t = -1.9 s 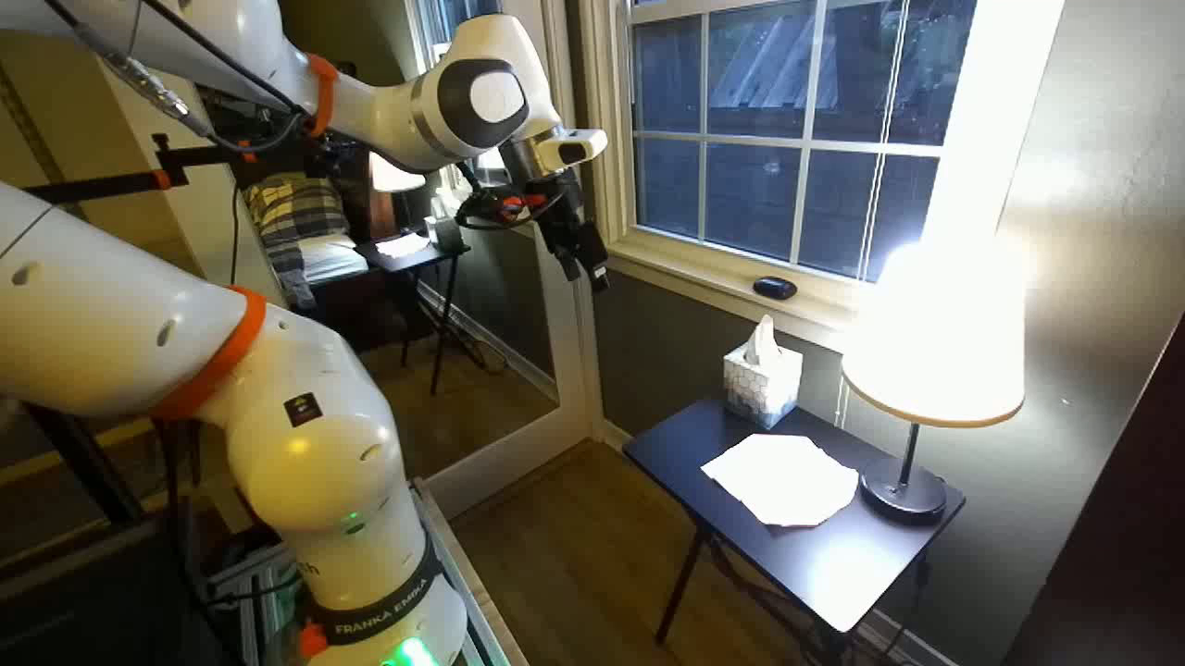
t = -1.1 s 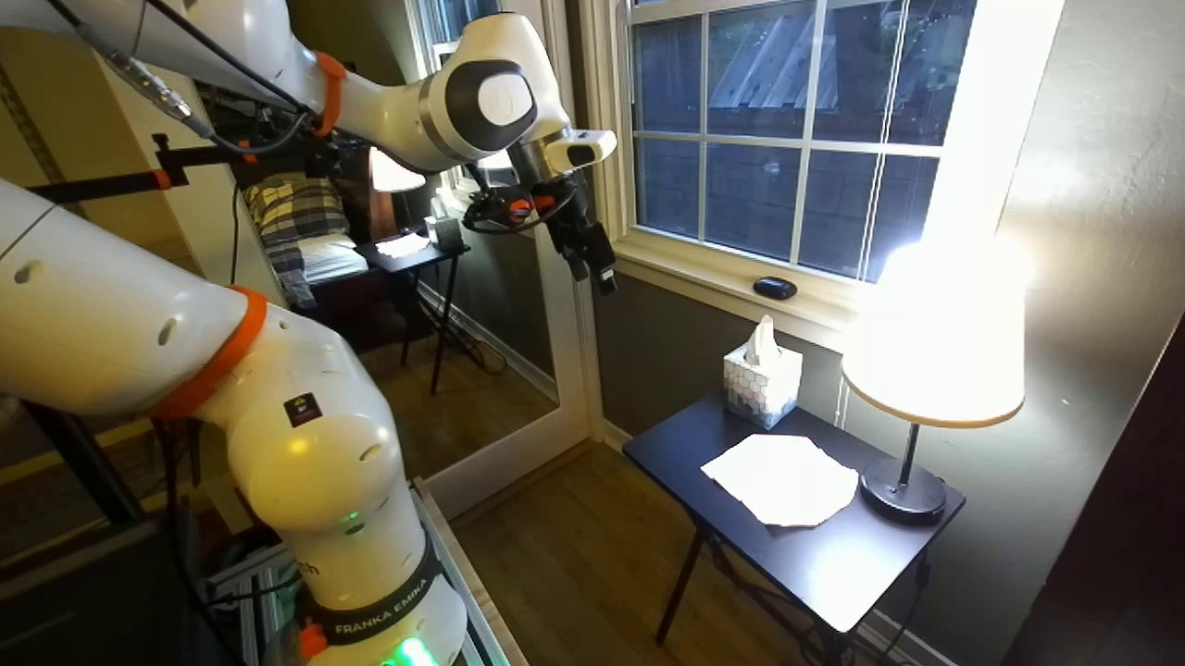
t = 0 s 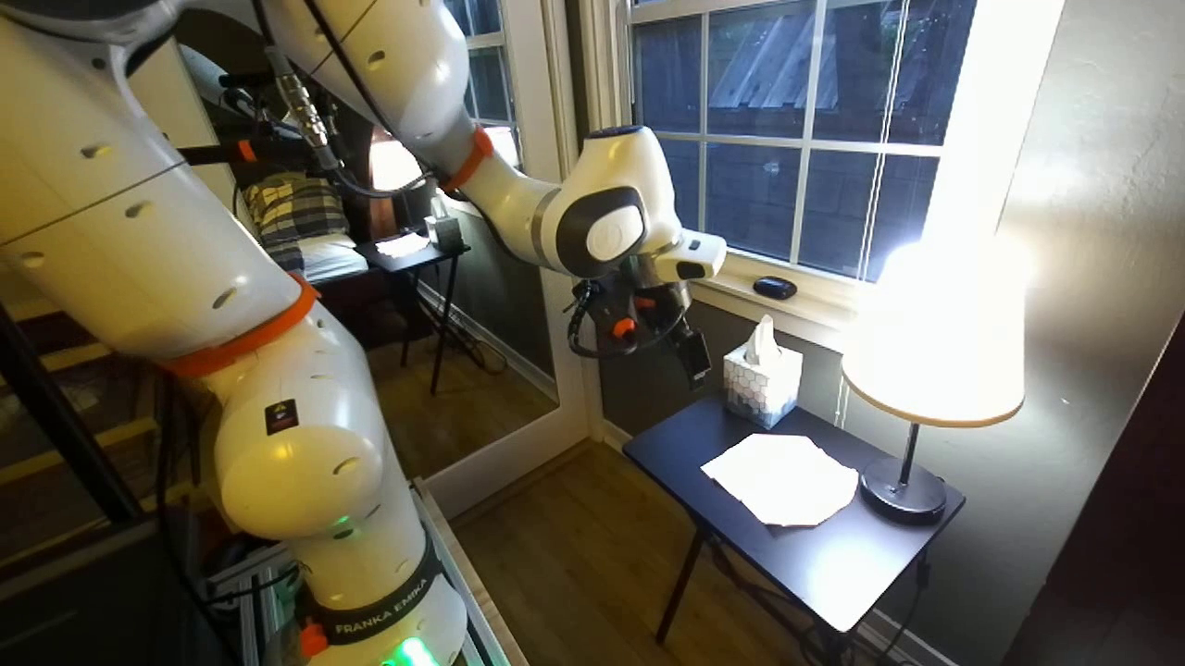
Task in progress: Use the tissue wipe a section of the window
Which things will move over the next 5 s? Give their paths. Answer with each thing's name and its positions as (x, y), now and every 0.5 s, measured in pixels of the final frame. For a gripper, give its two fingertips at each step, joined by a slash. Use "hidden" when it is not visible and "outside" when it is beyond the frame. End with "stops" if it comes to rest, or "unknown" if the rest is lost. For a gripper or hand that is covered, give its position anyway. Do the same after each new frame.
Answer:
gripper: (697, 385)/(669, 356) (706, 392)/(675, 363) (736, 408)/(704, 376) (757, 426)/(722, 394) (760, 452)/(725, 421) (775, 475)/(739, 445) (780, 486)/(745, 458) (769, 488)/(753, 475) (774, 492)/(750, 474) (771, 487)/(757, 477) (772, 475)/(771, 475)

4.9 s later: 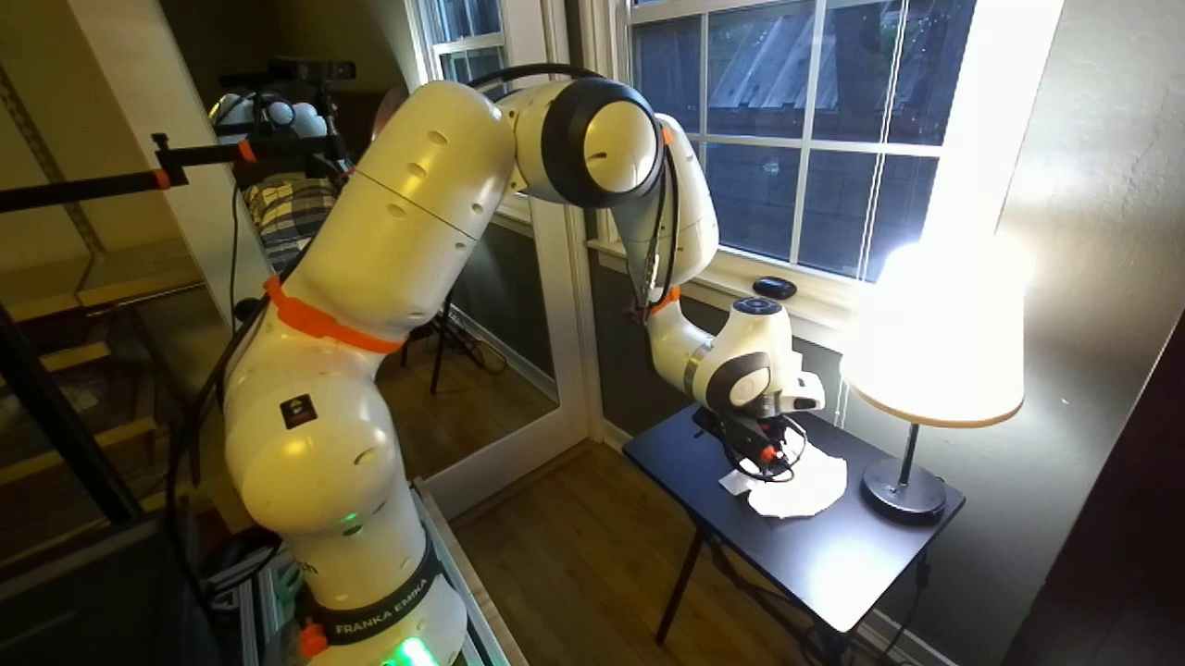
white tissue: (789, 475) (794, 429) (799, 382) (808, 358) (821, 282) (837, 207) (844, 177) (856, 171) (861, 170) stops
gripper: (767, 479)/(767, 479) (789, 416)/(788, 416) (797, 358)/(796, 358) (785, 352)/(784, 352) (804, 267)/(804, 267) (828, 186)/(827, 187) (833, 163)/(832, 163) (851, 157)/(850, 157) (856, 157)/(855, 158) (857, 159)/(857, 159) (870, 165)/(869, 165)

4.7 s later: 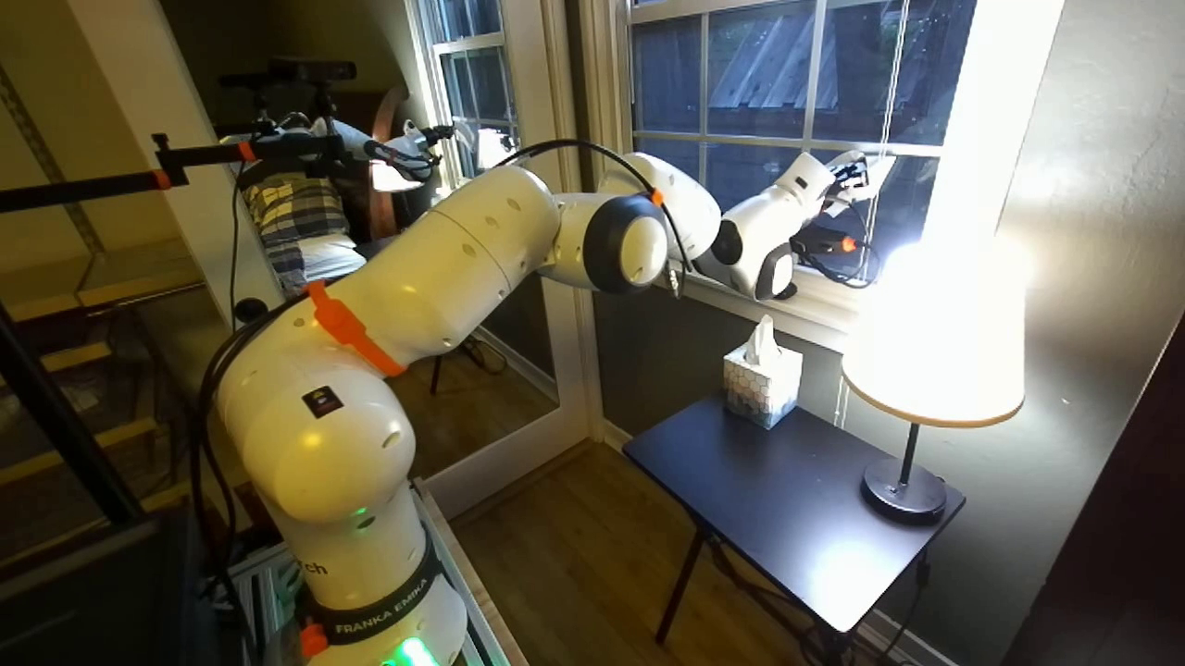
white tissue: (863, 174) (866, 177) (868, 179) (865, 179) (861, 178) (842, 182) (815, 189) (799, 196) (830, 205) (861, 215) (862, 203)
gripper: (862, 162)/(861, 162) (871, 167)/(871, 167) (876, 169)/(876, 169) (877, 169)/(876, 169) (869, 169)/(868, 169) (841, 169)/(840, 168) (812, 180)/(811, 180) (804, 201)/(803, 200) (809, 243)/(808, 242) (861, 240)/(861, 240) (877, 200)/(876, 200)

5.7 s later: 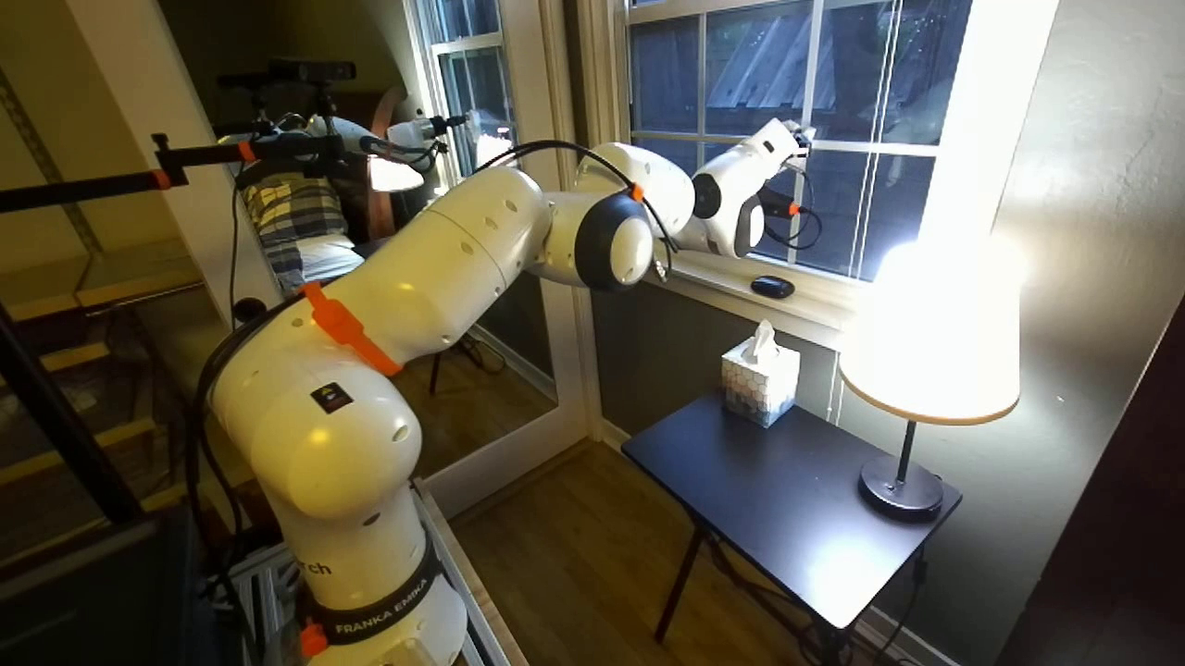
white tissue: (796, 141) (790, 166) (789, 194) (820, 234) (843, 210) (851, 179) (808, 149) (802, 195) (797, 225) (762, 212) (734, 232)
gripper: (797, 134)/(796, 134) (782, 176)/(782, 176) (790, 188)/(789, 188) (819, 222)/(818, 222) (886, 240)/(885, 240) (847, 164)/(847, 164) (807, 137)/(806, 137) (804, 190)/(804, 190) (804, 215)/(803, 215) (758, 194)/(757, 194) (739, 223)/(739, 223)

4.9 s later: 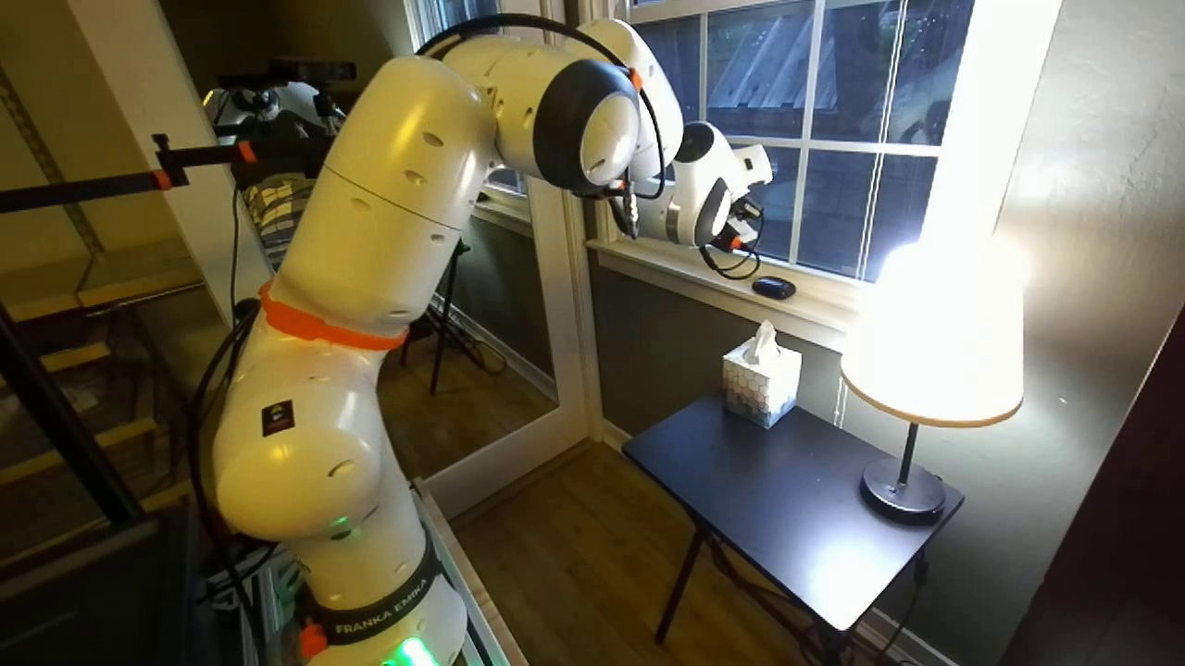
white tissue: (741, 226) (697, 281) (687, 305) (666, 325) (653, 366) (683, 401) (721, 422) (759, 444) (772, 449) stops
gripper: (742, 217)/(741, 216) (708, 268)/(707, 268) (702, 288)/(701, 288) (682, 309)/(681, 309) (653, 349)/(652, 349) (698, 390)/(697, 390) (735, 422)/(734, 422) (763, 426)/(762, 426) (785, 439)/(785, 438) (790, 448)/(777, 439) (800, 431)/(767, 411)

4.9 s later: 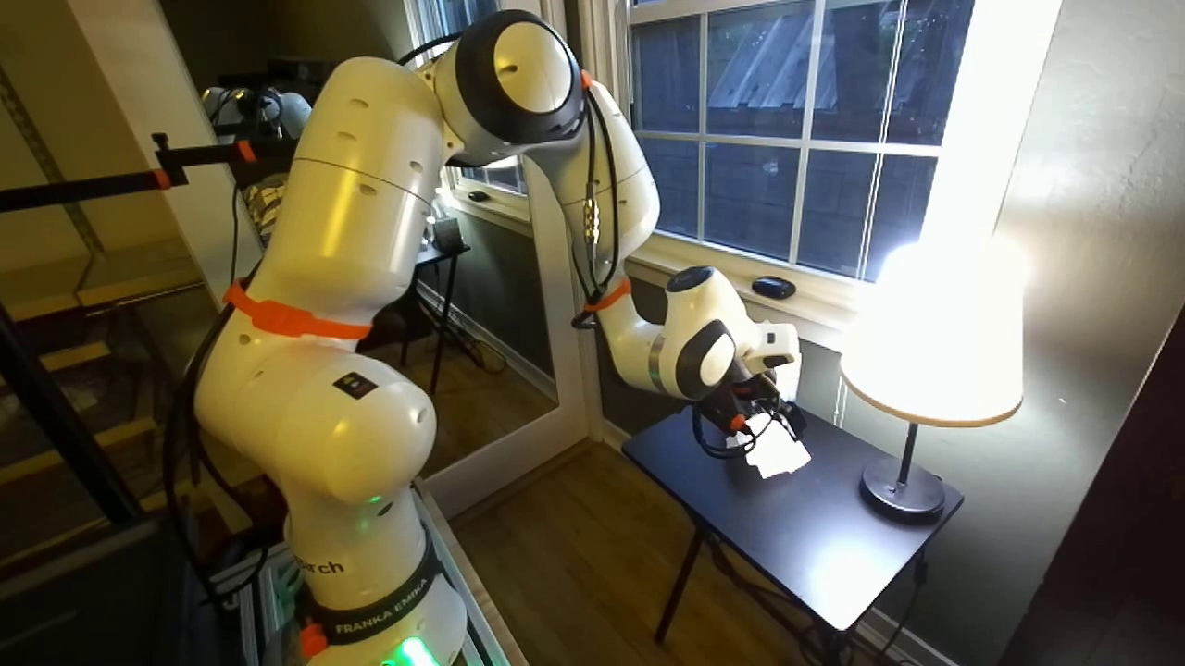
white tissue: (770, 444) (768, 438) (767, 435) (769, 436) (772, 445) (776, 461) (782, 470) (793, 469) (795, 458) stops
gripper: (796, 437)/(768, 419) (788, 427)/(754, 401) (790, 439)/(759, 407) (794, 432)/(763, 400) (806, 463)/(773, 429) (802, 480)/(770, 446) (813, 491)/(780, 456) (841, 499)/(804, 466) (818, 466)/(784, 432) (785, 463)/(758, 424) (752, 453)/(730, 411)

